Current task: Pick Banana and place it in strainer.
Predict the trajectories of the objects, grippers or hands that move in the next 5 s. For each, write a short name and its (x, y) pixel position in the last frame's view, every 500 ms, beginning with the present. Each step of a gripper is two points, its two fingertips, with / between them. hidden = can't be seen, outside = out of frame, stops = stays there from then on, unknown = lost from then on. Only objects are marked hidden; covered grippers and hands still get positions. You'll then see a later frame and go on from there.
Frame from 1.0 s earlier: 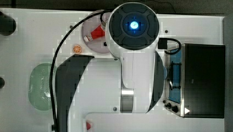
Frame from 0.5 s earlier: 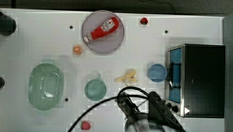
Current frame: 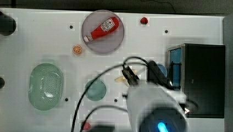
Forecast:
peeled yellow banana: (127, 77) (127, 77) (127, 77) (127, 77) (128, 78) (128, 77) (125, 78) (84, 76) (64, 79) (55, 85) (48, 90)
gripper: (144, 95)/(129, 75) (133, 93)/(124, 78) (135, 86)/(126, 73) (137, 88)/(130, 77) (132, 81)/(128, 75) (134, 78)/(130, 71) (140, 81)/(133, 71) (105, 77)/(96, 68) (38, 99)/(32, 91) (23, 107)/(20, 99) (37, 104)/(34, 88)

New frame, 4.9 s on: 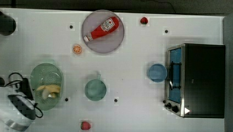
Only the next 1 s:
gripper: (33, 104)/(30, 90) (40, 97)/(36, 79) (60, 80)/(50, 60)

